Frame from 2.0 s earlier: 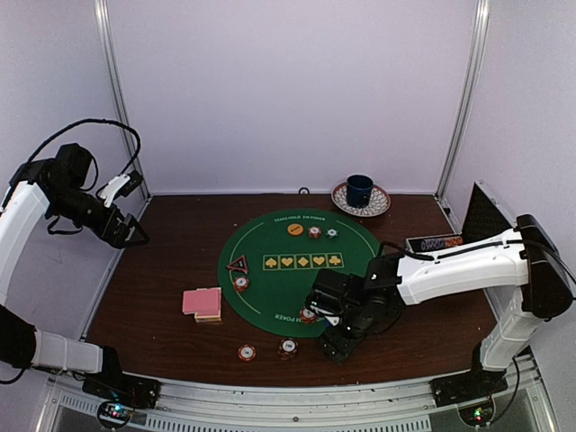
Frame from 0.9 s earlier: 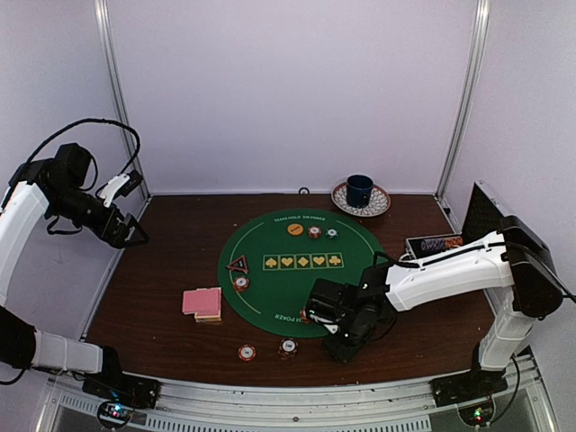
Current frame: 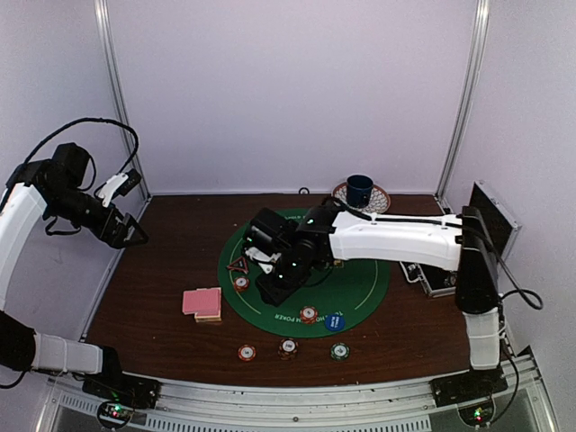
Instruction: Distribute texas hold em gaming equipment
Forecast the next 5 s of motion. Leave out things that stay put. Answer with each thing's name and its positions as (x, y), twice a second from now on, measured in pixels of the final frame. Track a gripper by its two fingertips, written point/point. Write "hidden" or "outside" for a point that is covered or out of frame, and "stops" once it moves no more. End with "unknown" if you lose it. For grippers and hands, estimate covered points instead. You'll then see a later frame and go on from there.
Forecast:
green poker chip stack: (339, 351) (339, 351) (339, 351) (339, 351) (339, 351) (339, 351) (339, 351) (343, 342) (348, 325) (354, 308) (353, 306)
robot's right gripper: (266, 300)/(278, 290) (251, 310)/(262, 301) (250, 303)/(263, 293) (250, 302)/(269, 287) (306, 308)/(331, 289) (329, 349)/(353, 330) (326, 359)/(346, 342) (330, 356)/(343, 345) (330, 342)/(342, 332) (345, 309)/(357, 302) (342, 308)/(361, 298)

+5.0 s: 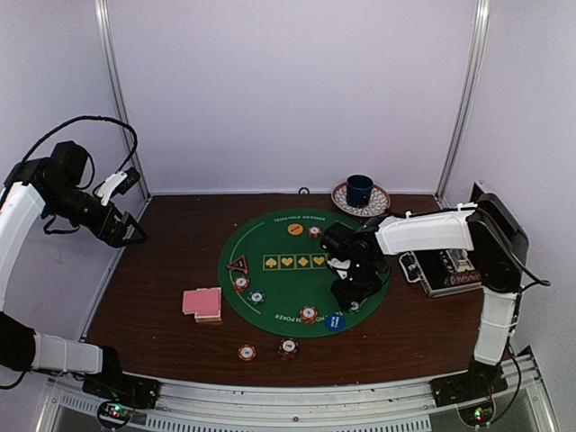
robot's right gripper: (342, 308)/(361, 298) (316, 299)/(340, 281) (282, 347)/(304, 323) (278, 355)/(297, 333) (279, 355)/(293, 340) (279, 356)/(292, 341) (279, 350)/(289, 339) (269, 273)/(281, 264) (297, 240)/(308, 235) stops

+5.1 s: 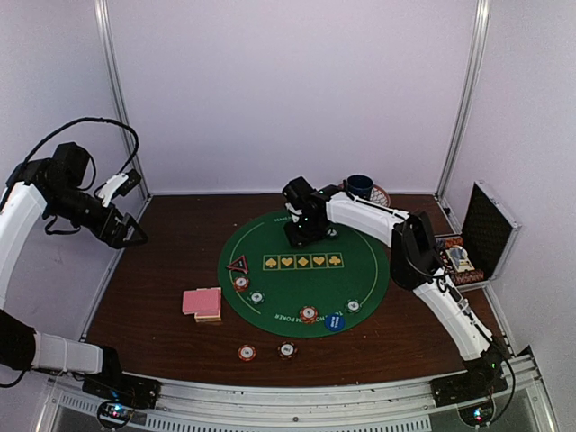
robot's right gripper: (293, 243)/(309, 237) (291, 243)/(308, 237) (277, 314)/(297, 294) (280, 358)/(297, 334) (282, 361)/(295, 343) (281, 359)/(291, 345) (282, 358)/(290, 346) (272, 342)/(281, 329) (251, 315)/(261, 305) (249, 317)/(262, 303) (267, 325)/(283, 307)

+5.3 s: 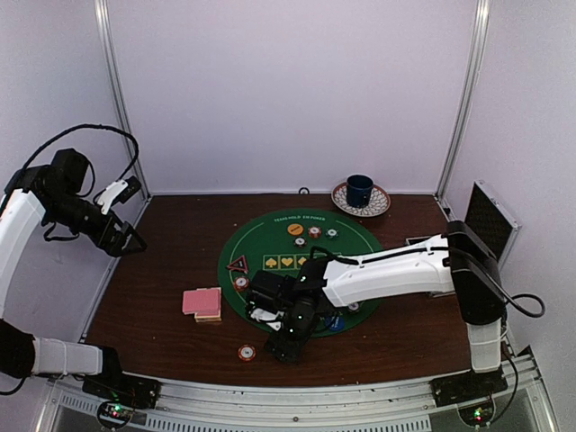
robot's left gripper: (128, 233)/(145, 247) (128, 233)/(145, 248) (128, 232)/(145, 247) (128, 232)/(145, 247) (128, 232)/(145, 247) (130, 233)/(146, 250) (135, 246)/(148, 263) (148, 252)/(158, 274) (179, 273)/(180, 300) (189, 280)/(186, 310) (192, 283)/(188, 313)
robot's right gripper: (278, 358)/(295, 334) (281, 360)/(293, 342) (283, 355)/(292, 342) (302, 303)/(313, 293) (333, 287)/(345, 279) (360, 293)/(373, 287) (358, 293)/(375, 286) (354, 276)/(380, 267) (328, 254)/(362, 252) (303, 253)/(336, 258) (292, 258)/(325, 264)

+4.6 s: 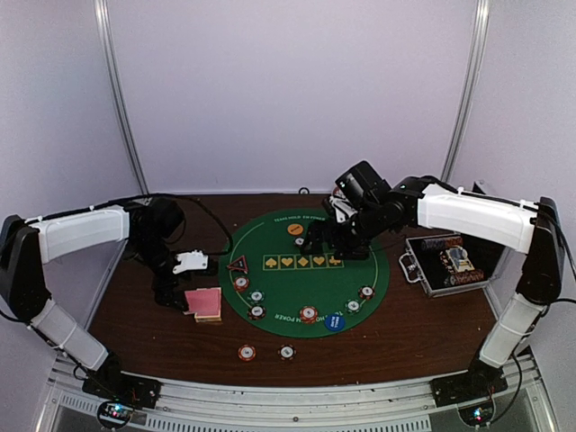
deck of red-backed cards: (201, 301) (201, 301) (201, 301) (201, 301) (201, 301) (201, 301) (202, 301) (203, 300) (203, 300) (203, 298) (205, 276)
robot's left gripper: (190, 280)/(187, 310) (192, 283)/(188, 313) (193, 284)/(189, 314) (194, 287)/(190, 316) (194, 290)/(191, 319) (195, 291)/(191, 320) (195, 292)/(191, 318) (194, 295)/(191, 315) (193, 294)/(191, 314) (192, 291)/(190, 311) (194, 265)/(194, 287)
robot's right gripper: (300, 253)/(333, 258) (291, 257)/(324, 263) (289, 258)/(322, 263) (289, 258)/(322, 263) (289, 258)/(322, 263) (288, 258)/(321, 263) (289, 262)/(320, 267) (290, 264)/(317, 269) (290, 264)/(315, 269) (289, 264)/(312, 269) (271, 257)/(295, 268)

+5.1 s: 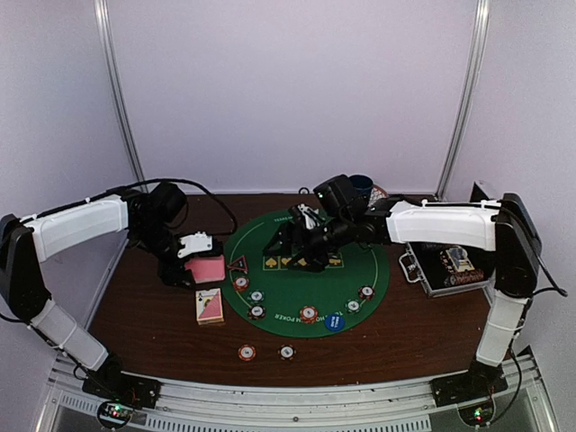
deck of red-backed cards: (205, 269) (212, 258) (213, 257) (215, 257) (217, 259) (219, 261) (220, 264) stops
robot's left gripper: (194, 267)/(195, 288) (202, 258)/(203, 278) (202, 258)/(204, 278) (206, 253)/(208, 283) (215, 255)/(216, 283) (216, 259)/(216, 279) (218, 259)/(217, 285) (218, 261)/(216, 285) (217, 263)/(215, 285) (214, 262)/(212, 284) (212, 263)/(210, 285)
robot's right gripper: (262, 255)/(285, 268) (227, 251)/(245, 268) (215, 254)/(225, 268) (213, 257)/(215, 262) (210, 262)/(212, 267) (206, 259)/(212, 271) (209, 263)/(211, 268) (210, 265)/(212, 270) (211, 267)/(215, 273) (215, 265)/(224, 278) (223, 265)/(233, 276)

